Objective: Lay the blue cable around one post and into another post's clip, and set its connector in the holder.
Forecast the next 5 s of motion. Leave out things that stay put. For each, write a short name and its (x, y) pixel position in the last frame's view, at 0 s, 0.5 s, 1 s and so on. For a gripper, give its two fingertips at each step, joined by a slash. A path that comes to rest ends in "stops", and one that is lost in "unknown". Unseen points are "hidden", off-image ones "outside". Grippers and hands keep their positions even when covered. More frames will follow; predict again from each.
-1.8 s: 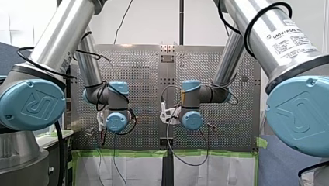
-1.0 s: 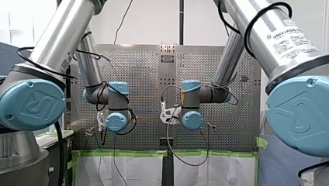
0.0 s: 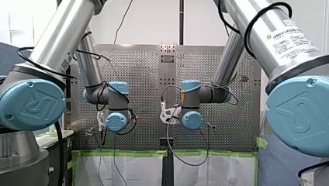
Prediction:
blue cable: (117, 146) (117, 146) (117, 146) (117, 146) (115, 141) (113, 137) (111, 132) (110, 122) (107, 116) (102, 111) (98, 106)
left gripper: (123, 117)/(123, 120) (123, 117)/(123, 120) (123, 119)/(123, 121) (122, 119)/(122, 122) (121, 109)/(121, 112) (121, 99)/(121, 102) (120, 89)/(120, 92) (118, 74)/(118, 77) (114, 63)/(114, 66) (108, 55)/(108, 58) (102, 47)/(102, 49)
right gripper: (187, 116)/(187, 119) (187, 116)/(187, 119) (182, 114)/(182, 116) (179, 114)/(179, 116) (179, 100)/(179, 102) (178, 85)/(178, 88) (177, 71)/(177, 74) (177, 62)/(177, 65) (173, 56)/(173, 58) (169, 51)/(169, 54) (164, 46)/(164, 49)

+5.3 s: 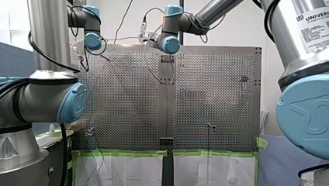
blue cable: (94, 104) (89, 102) (89, 104) (89, 106) (90, 110) (92, 112) (93, 113) (95, 114) (97, 113) (100, 112) (104, 109)
left gripper: (99, 44)/(99, 47) (93, 42)/(93, 44) (93, 48)/(93, 51) (93, 51)/(93, 53) (93, 56)/(93, 58) (94, 60)/(94, 62) (95, 63)/(95, 65) (96, 65)/(96, 68) stops
right gripper: (162, 44)/(162, 46) (158, 45)/(158, 48) (157, 49)/(157, 51) (155, 55)/(155, 57) (155, 60)/(155, 63) (156, 63)/(156, 65) (157, 64)/(157, 67) (159, 67)/(159, 70) (165, 75)/(165, 78) (171, 83)/(171, 86) (183, 92)/(183, 94)

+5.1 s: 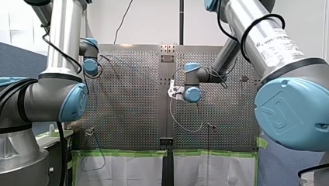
blue cable: (104, 108) (109, 106) (113, 106) (116, 106) (119, 105) (123, 105) (125, 105) (129, 104) (132, 103) stops
right gripper: (186, 94)/(186, 96) (200, 101)/(200, 104) (211, 108)/(211, 111) (217, 115)/(217, 118) (224, 122)/(224, 125) (231, 129)/(231, 132) (234, 135)/(234, 137) (242, 142)/(242, 145) (250, 151)/(250, 153) (254, 160)/(254, 162) (252, 156)/(252, 158)

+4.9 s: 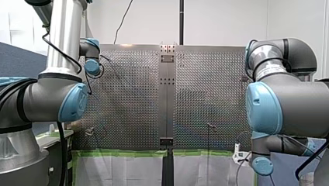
left gripper: (98, 68)/(98, 70) (98, 68)/(98, 70) (97, 68)/(97, 71) (95, 72)/(95, 75) (95, 76)/(95, 78) (96, 74)/(97, 77) (98, 73)/(99, 75) (98, 70)/(100, 74) (95, 67)/(97, 71) (90, 63)/(92, 68) (83, 55)/(86, 60)
right gripper: (253, 158)/(253, 161) (250, 146)/(250, 149) (248, 138)/(248, 140) (248, 137)/(248, 140) (248, 137)/(248, 140) (247, 137)/(247, 140) stops

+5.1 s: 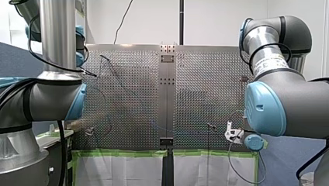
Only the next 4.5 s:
left gripper: (82, 53)/(84, 59) (81, 38)/(83, 43) (87, 27)/(89, 32) (94, 16)/(97, 21) (100, 9)/(102, 14) (104, 19)/(107, 24) (104, 32)/(107, 35) (102, 42)/(105, 43) (99, 49)/(103, 49) (98, 51)/(101, 51)

